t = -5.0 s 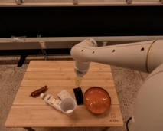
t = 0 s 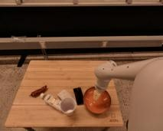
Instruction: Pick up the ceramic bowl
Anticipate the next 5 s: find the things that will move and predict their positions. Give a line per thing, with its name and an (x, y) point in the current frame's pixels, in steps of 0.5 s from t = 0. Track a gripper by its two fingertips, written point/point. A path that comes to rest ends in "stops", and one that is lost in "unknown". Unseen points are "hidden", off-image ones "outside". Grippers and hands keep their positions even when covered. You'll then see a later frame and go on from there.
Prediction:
orange ceramic bowl: (97, 100) (97, 100) (96, 100) (96, 100) (96, 100) (95, 100) (95, 100) (94, 100) stops
robot's right gripper: (94, 98)/(100, 87) (94, 99)/(100, 88) (95, 97)/(101, 86) (96, 98)/(102, 89) (97, 98)/(101, 91) (98, 93)/(99, 92) (98, 90)/(99, 89) (97, 88)/(98, 87) (95, 88)/(98, 84) (92, 90)/(97, 81) (92, 91)/(96, 82)

